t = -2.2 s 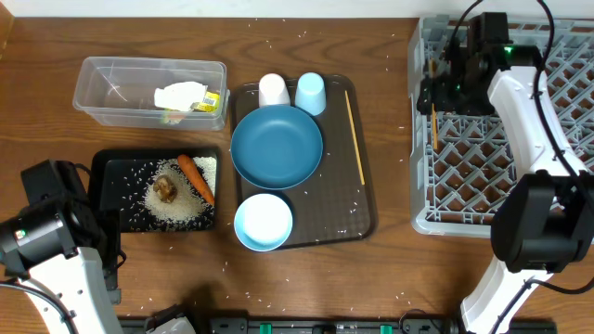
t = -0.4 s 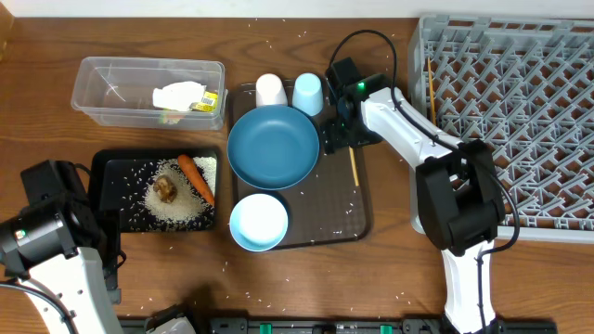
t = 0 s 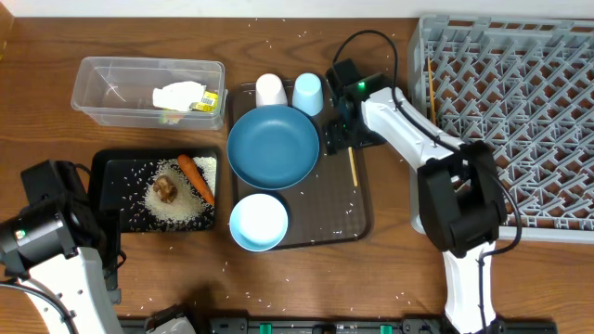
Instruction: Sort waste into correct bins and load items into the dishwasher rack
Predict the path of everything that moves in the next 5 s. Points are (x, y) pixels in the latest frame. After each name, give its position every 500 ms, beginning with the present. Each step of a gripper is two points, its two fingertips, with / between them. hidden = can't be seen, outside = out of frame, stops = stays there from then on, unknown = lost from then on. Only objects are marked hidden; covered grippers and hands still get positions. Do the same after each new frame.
wooden chopstick: (351, 138) (351, 138) (351, 138) (350, 138) (343, 140) (348, 135) (395, 82) (413, 93) (430, 104) stops
robot's right gripper: (333, 148)/(366, 141) (328, 140)/(353, 134) (324, 138)/(349, 132) (326, 147)/(350, 142) (334, 145)/(340, 144) (344, 151)/(344, 151) (399, 85)/(399, 85) (455, 77)/(455, 77) (424, 88)/(455, 88) (388, 98)/(425, 97) (279, 159)/(310, 141)

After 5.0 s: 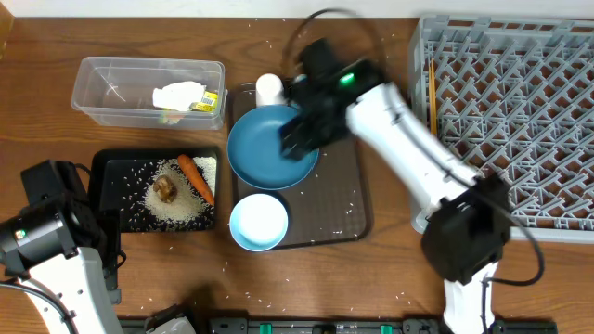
light blue bowl: (259, 222) (259, 222) (259, 222) (259, 222) (259, 222) (266, 214) (283, 195) (303, 166) (306, 186) (306, 213) (306, 213)
dark blue plate: (273, 147) (273, 147) (273, 147) (273, 147) (273, 147) (275, 146) (290, 142) (308, 139) stops
light blue cup: (306, 95) (306, 95) (306, 95) (306, 95) (306, 95) (306, 95) (314, 93) (326, 90) stops
white cup: (271, 94) (271, 94) (271, 94) (271, 94) (271, 94) (271, 92) (275, 91) (282, 93) stops
robot's right gripper: (279, 159)/(310, 141) (230, 224)/(257, 198) (235, 236)/(250, 222) (231, 246)/(243, 234) (242, 245)/(245, 242) (250, 234)/(250, 234) (258, 203)/(258, 203) (292, 155)/(292, 155) (405, 101)/(405, 101) (350, 141)/(370, 131) (273, 221)/(295, 201)

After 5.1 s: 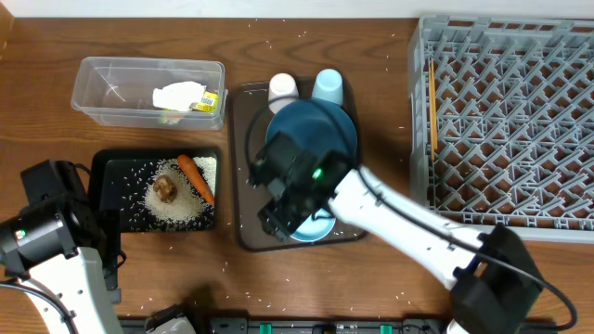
light blue bowl: (306, 213) (306, 213) (302, 202) (298, 188) (354, 141) (408, 109) (463, 78) (485, 79) stops
robot's right gripper: (268, 230)/(289, 209) (274, 241)/(294, 223) (286, 227)/(286, 227) (260, 214)/(260, 214) (342, 137)/(342, 137) (465, 85)/(465, 85) (462, 66)/(462, 66) (474, 70)/(474, 70) stops

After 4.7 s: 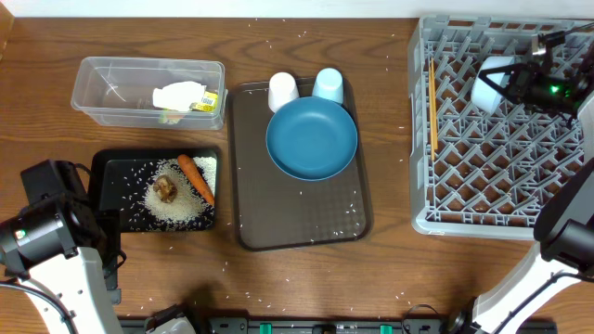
wooden chopstick: (432, 108) (432, 108) (432, 108) (432, 108) (437, 119) stops
light blue bowl: (493, 83) (485, 79) (484, 81) (499, 83) (505, 95) (511, 121) (512, 128) stops
dark blue plate: (312, 138) (312, 138) (312, 138) (312, 138) (312, 138) (312, 138) (312, 138) (312, 138) (315, 139) (315, 148) (404, 101)
robot's right gripper: (481, 74)/(481, 74) (476, 69)/(476, 69) (476, 75)/(476, 75) (492, 82)/(492, 82) (503, 93)/(506, 97) (522, 86)/(549, 118) (396, 94)/(435, 99) (275, 175)/(305, 150) (293, 175)/(293, 174) (278, 171)/(278, 171) (372, 95)/(372, 95)

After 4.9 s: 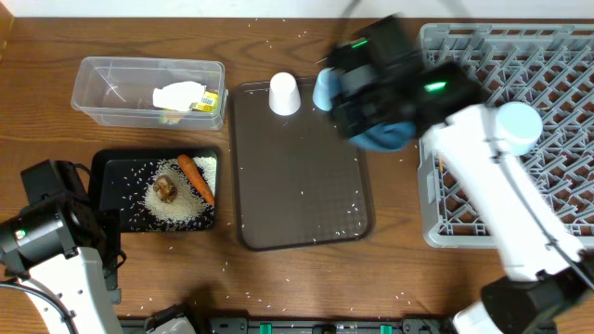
dark blue plate: (379, 109) (503, 68) (513, 39) (526, 39) (539, 43) (550, 67) (548, 90) stops
robot's right gripper: (337, 112)/(337, 112) (494, 60)/(494, 60) (512, 47)/(512, 47) (519, 40)/(519, 40) (547, 39)/(547, 40) (587, 40)/outside outside (372, 36)/(415, 36) (317, 89)/(357, 80) (312, 79)/(351, 71) (320, 84)/(340, 80)

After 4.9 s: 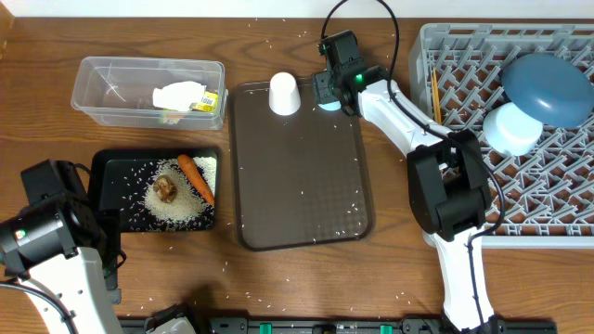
light blue cup: (329, 89) (335, 83) (498, 43) hidden hidden (591, 162) stops
robot's right gripper: (319, 84)/(341, 80) (328, 73)/(351, 68) (506, 24)/(538, 32) outside outside outside outside outside outside outside (558, 112)/(558, 112)

